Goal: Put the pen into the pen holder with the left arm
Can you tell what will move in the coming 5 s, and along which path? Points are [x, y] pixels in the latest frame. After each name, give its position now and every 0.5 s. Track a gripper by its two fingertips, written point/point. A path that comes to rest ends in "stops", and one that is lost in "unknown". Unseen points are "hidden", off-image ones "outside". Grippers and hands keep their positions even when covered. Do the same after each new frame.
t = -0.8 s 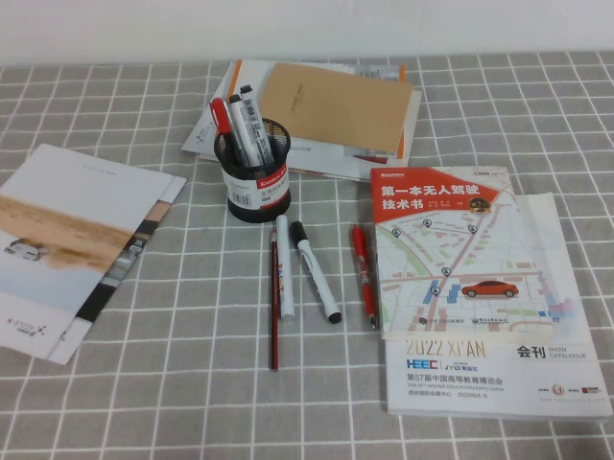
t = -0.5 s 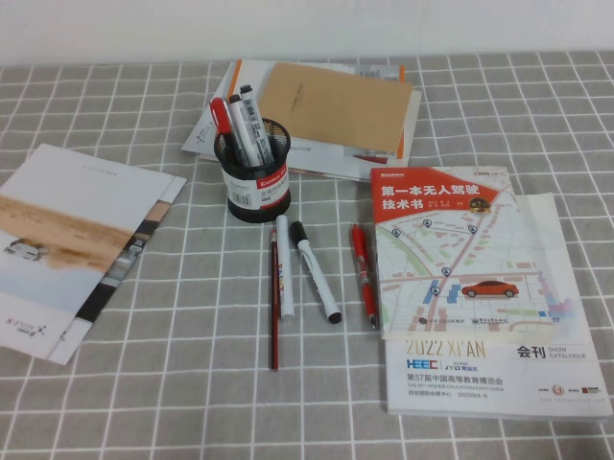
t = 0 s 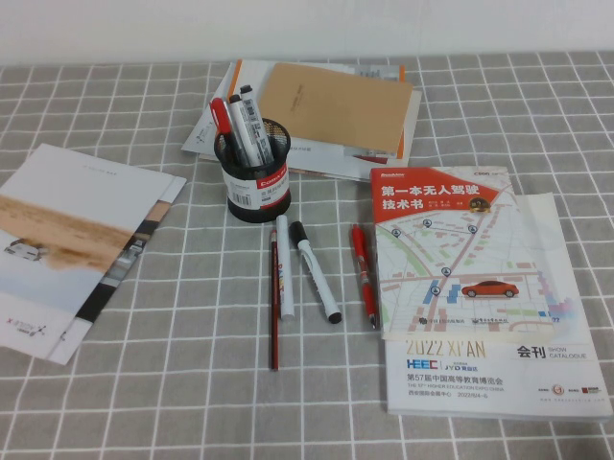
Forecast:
red and black pencil: [274, 299] [274, 299] [274, 299] [274, 299] [275, 299] [275, 299] [275, 299] [263, 300] [263, 269] [268, 179] [230, 78]
robot's left gripper: outside outside outside [91, 367]/[91, 367] [270, 306]/[270, 306] [276, 288]/[285, 290] [254, 294]/[276, 298] [259, 294]/[274, 296] [261, 290]/[264, 290] [285, 162]/[287, 163] [226, 63]/[228, 63]

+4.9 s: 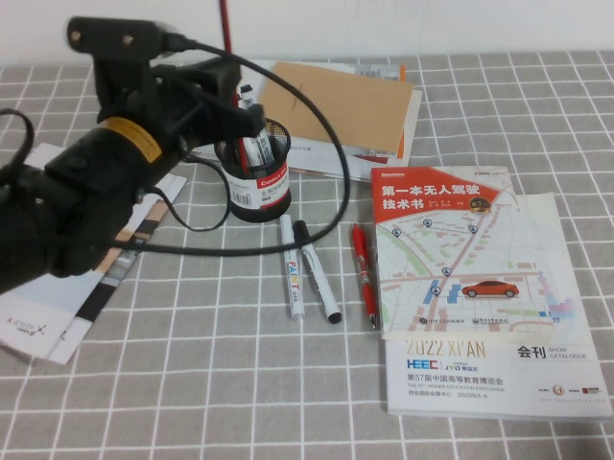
red and black pencil: [232, 79] [222, 76] [223, 84] [231, 99] [237, 116] [241, 135] stops
robot's left gripper: [232, 66]/[235, 66] [211, 70]/[213, 70] [223, 76]/[225, 76] [231, 90]/[233, 90] [233, 93]/[239, 94] [214, 89]/[234, 90] [134, 95]/[135, 95] [25, 251]/[26, 251] [34, 323]/[34, 324] outside outside

